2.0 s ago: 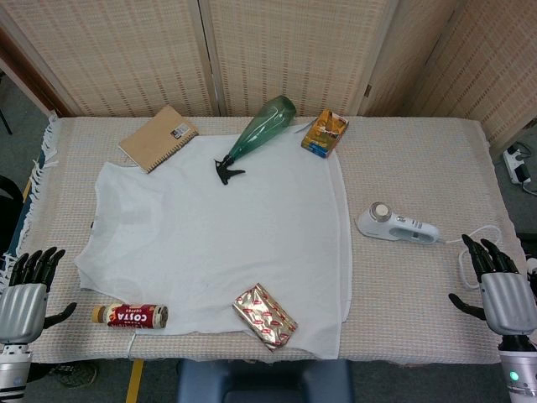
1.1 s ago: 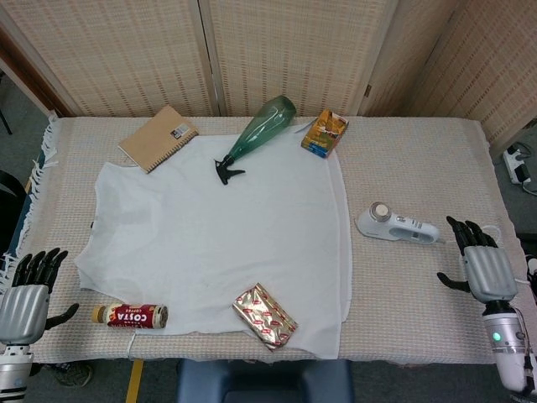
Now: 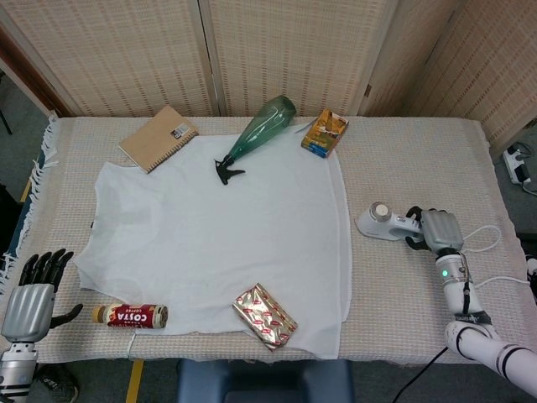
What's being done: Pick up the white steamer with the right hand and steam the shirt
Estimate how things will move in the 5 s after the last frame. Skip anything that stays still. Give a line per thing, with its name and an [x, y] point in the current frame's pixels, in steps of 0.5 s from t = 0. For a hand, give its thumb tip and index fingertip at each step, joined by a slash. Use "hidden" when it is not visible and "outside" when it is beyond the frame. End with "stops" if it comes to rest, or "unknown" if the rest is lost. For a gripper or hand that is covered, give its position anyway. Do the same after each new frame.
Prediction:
white handheld steamer: [395, 226] [394, 226] [393, 230] [379, 234] [355, 226] [325, 228] [297, 237] [291, 241] [320, 229] [301, 233] [281, 250]
left robot hand: [82, 305]/[73, 253] [84, 304]/[75, 252] [88, 301]/[81, 250] [111, 284]/[110, 241] [158, 257]/[168, 234] [193, 264]/[202, 236] [202, 274]/[211, 243] stops
right robot hand: [407, 238]/[408, 215] [405, 235]/[408, 217] [398, 238]/[400, 219] [384, 239]/[385, 221] [363, 232]/[362, 213] [330, 232]/[329, 214] [300, 241]/[298, 222] [293, 244]/[290, 226] [323, 233]/[321, 216] [302, 237]/[301, 218] [283, 253]/[279, 236]

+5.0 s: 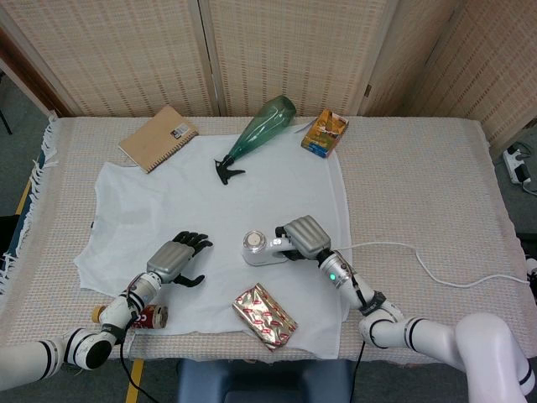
white handheld steamer: [279, 249] [300, 270] [320, 267] [297, 243] [306, 222] [322, 209] [298, 207] [308, 200] [343, 191] [304, 206] [293, 212]
right robot hand: [281, 252]/[278, 234] [304, 274]/[299, 257] [325, 271]/[320, 253] [300, 246]/[296, 229] [308, 226]/[306, 208] [324, 213]/[324, 195] [299, 210]/[298, 193] [308, 204]/[308, 186] [343, 196]/[346, 179] [305, 210]/[306, 193] [295, 216]/[294, 199]

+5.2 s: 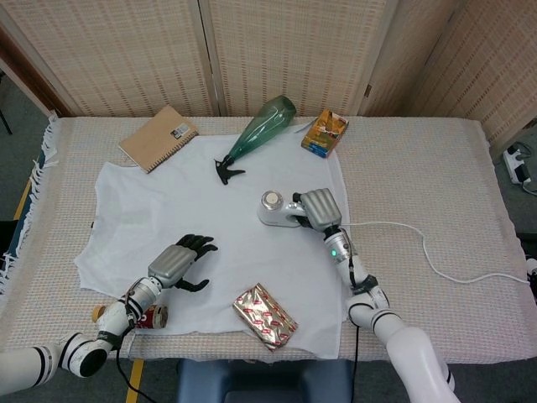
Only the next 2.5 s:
white handheld steamer: [294, 213] [334, 202] [370, 199] [389, 218] [391, 223] [391, 223]
left robot hand: [208, 280]/[217, 249] [211, 281]/[221, 249] [206, 273]/[214, 238] [187, 265]/[190, 229] [147, 256]/[144, 217] [109, 252]/[103, 211]
right robot hand: [295, 217]/[294, 200] [336, 207]/[337, 189] [373, 204]/[376, 186] [392, 227]/[399, 196] [404, 243]/[413, 189] [422, 256]/[430, 196]

